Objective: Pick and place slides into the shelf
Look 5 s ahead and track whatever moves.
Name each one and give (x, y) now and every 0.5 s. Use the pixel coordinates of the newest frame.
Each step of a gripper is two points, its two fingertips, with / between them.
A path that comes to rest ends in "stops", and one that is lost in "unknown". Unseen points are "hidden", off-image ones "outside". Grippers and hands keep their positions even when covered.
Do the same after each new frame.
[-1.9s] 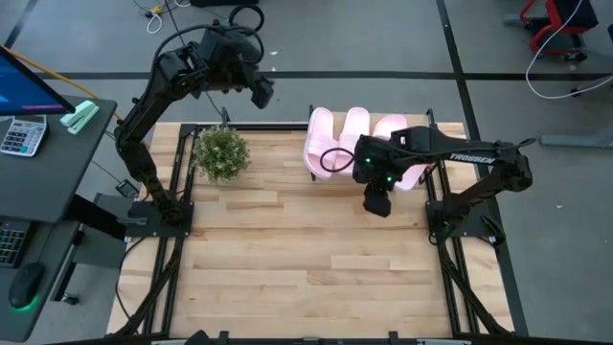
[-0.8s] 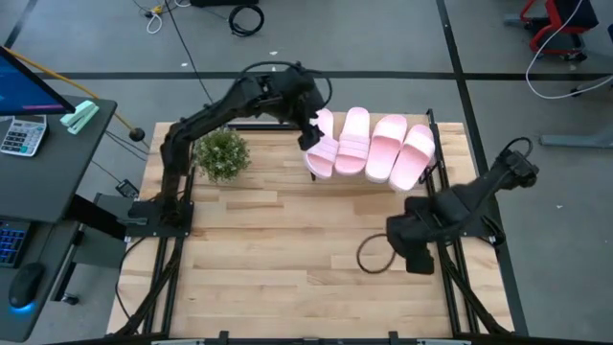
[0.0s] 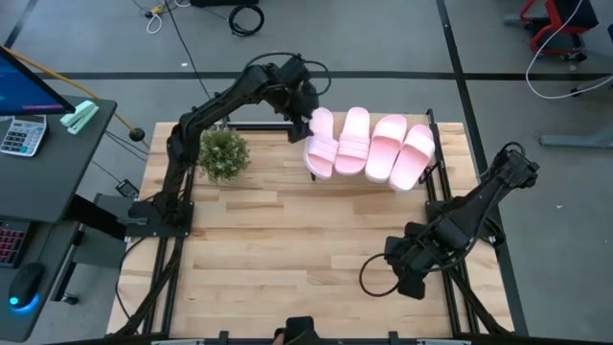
pink slide sandal: (321, 143) (321, 143) (321, 143) (321, 143) (322, 143) (328, 140) (333, 140) (334, 144) (333, 133) (331, 122) (334, 125)
robot's left gripper: (312, 118)/(314, 134) (319, 118)/(317, 134) (323, 132)/(321, 146) (326, 138)/(324, 145) (328, 138)/(328, 138) (336, 133)/(336, 134) (345, 135)/(345, 135) (346, 140)/(346, 140) (327, 129)/(327, 129) (337, 118)/(337, 119) (337, 123)/(337, 124)
robot's right gripper: (401, 278)/(403, 259) (389, 284)/(394, 267) (388, 285)/(393, 268) (387, 283)/(392, 267) (387, 282)/(392, 268) (387, 281)/(392, 268) (387, 281)/(392, 268) (385, 280)/(390, 268) stops

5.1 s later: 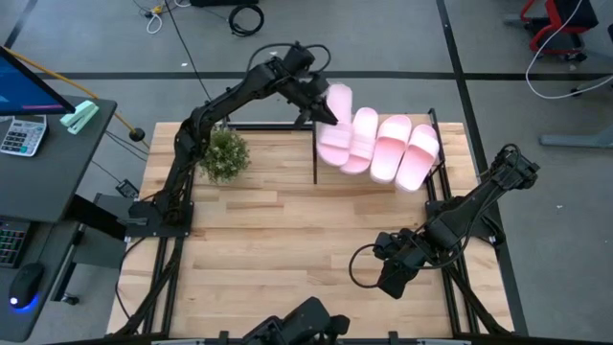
robot's left gripper: (338, 123)/(338, 124) (342, 126)/(341, 126) (341, 132)/(341, 132) (326, 128)/(326, 129) (326, 128)/(326, 131) (321, 111)/(320, 115) (305, 104)/(304, 108) (294, 113)/(293, 117) (295, 113)/(293, 117) (299, 106)/(297, 111) (300, 103)/(299, 107)
robot's right gripper: (382, 278)/(388, 266) (381, 277)/(387, 264) (380, 277)/(386, 265) (379, 277)/(385, 265) (379, 277)/(385, 265) (369, 254)/(375, 242) (373, 172)/(381, 162) (380, 149)/(386, 141) (383, 132)/(390, 126) (413, 115)/(423, 110) (401, 123)/(410, 119)

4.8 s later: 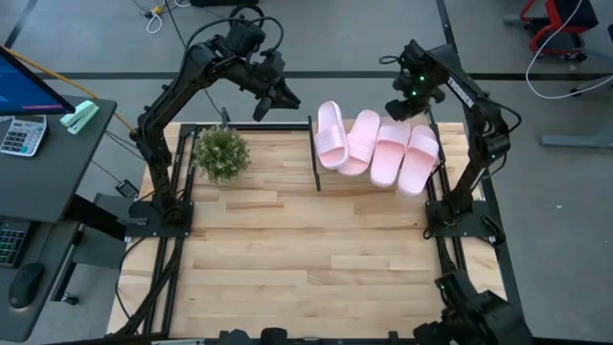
robot's left gripper: (300, 103)/(299, 107) (300, 103)/(299, 107) (299, 102)/(298, 106) (299, 102)/(298, 106) (299, 102)/(298, 106) (299, 102)/(298, 106) (298, 104)/(297, 108) (295, 111)/(294, 115) stops
robot's right gripper: (402, 122)/(411, 118) (397, 125)/(404, 121) (393, 119)/(394, 118) (379, 111)/(379, 111) (382, 108)/(389, 103) (392, 118)/(404, 113) (390, 118)/(402, 116) (391, 134)/(398, 130) (392, 187)/(398, 177) (364, 164)/(368, 155) (357, 127)/(358, 123)

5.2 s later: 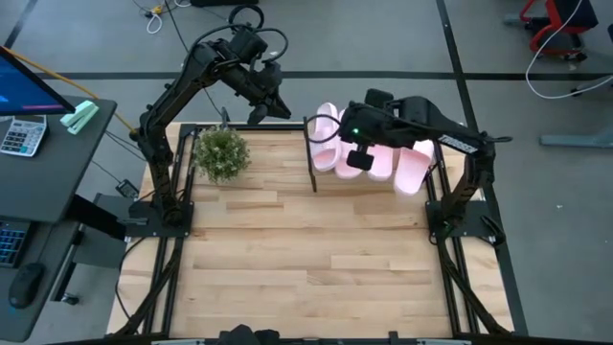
robot's right gripper: (357, 127)/(358, 126) (390, 126)/(397, 115) (394, 132)/(394, 131) (400, 184)/(400, 183) (403, 231)/(403, 231) (382, 241)/(382, 241) (403, 153)/(403, 153) (407, 162)/(407, 161) (407, 157)/(415, 147) (406, 153)/(416, 136) (410, 150)/(418, 132)

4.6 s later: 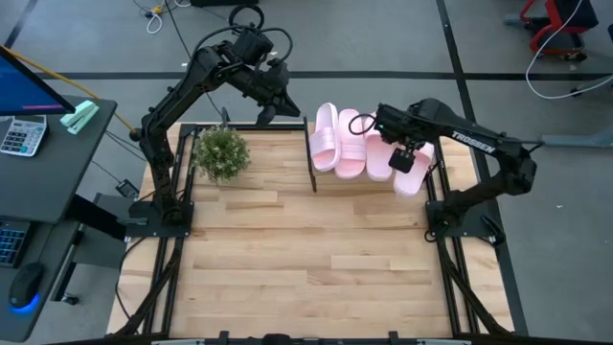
pink slide sandal: (414, 160) (414, 160) (414, 159) (413, 154) (412, 149) (411, 141) (413, 135) stops
robot's right gripper: (406, 153)/(415, 135) (415, 153)/(422, 135) (426, 150)/(429, 144) (423, 142)/(424, 142) (417, 131)/(418, 130) (420, 123)/(420, 122) (420, 115)/(420, 115) (416, 115)/(416, 114) (416, 117)/(416, 115) (415, 121)/(417, 111) (419, 120)/(421, 106)

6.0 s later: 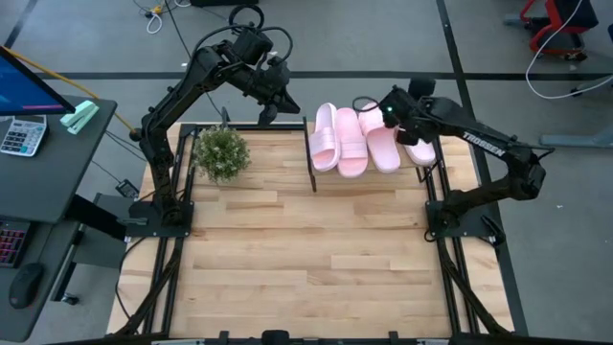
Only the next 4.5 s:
pink slide sandal: (350, 143) (350, 143) (350, 143) (351, 143) (355, 142) (358, 141) (361, 142) stops
robot's right gripper: (411, 112)/(414, 97) (377, 156)/(377, 141) (358, 163)/(359, 144) (355, 159)/(356, 141) (357, 153)/(357, 147) (368, 147)/(368, 146) (375, 143)/(376, 143) (371, 155)/(371, 152) (372, 160)/(373, 150) (368, 132)/(369, 131)

